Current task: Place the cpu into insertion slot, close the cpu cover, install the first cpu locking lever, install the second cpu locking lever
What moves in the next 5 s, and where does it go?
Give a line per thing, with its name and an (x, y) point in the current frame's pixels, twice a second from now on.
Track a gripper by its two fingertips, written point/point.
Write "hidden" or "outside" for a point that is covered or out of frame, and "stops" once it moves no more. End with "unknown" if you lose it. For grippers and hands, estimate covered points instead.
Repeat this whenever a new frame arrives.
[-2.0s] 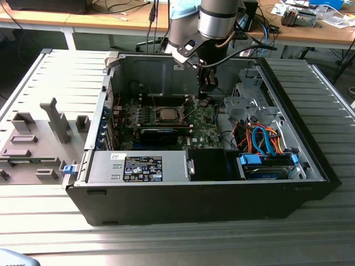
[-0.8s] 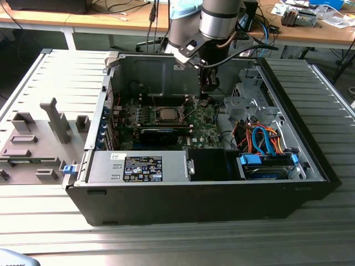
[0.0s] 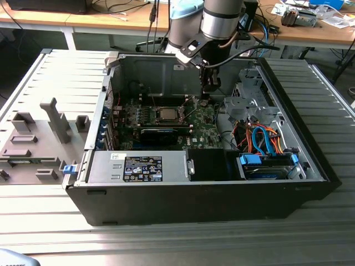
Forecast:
gripper: (204, 99)/(204, 99) (205, 99)/(205, 99) (205, 100)/(205, 100) (204, 102)/(204, 102) (204, 103)/(204, 103) (204, 104)/(204, 104) (203, 105)/(203, 105) (201, 106)/(201, 105) (199, 106)/(199, 105) stops

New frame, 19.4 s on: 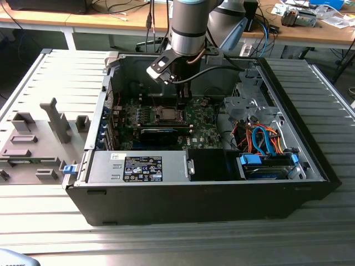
metal CPU socket cover: (176, 106) (176, 106) (176, 106) (175, 107) (175, 107) (173, 109) (169, 113) stops
gripper: (180, 110)/(180, 109) (180, 110)/(180, 110) (180, 110)/(180, 110) (179, 110)/(179, 110) (177, 111)/(177, 111) (174, 111)/(174, 111) (168, 112)/(168, 112) (166, 114)/(166, 113) (164, 115)/(164, 115) stops

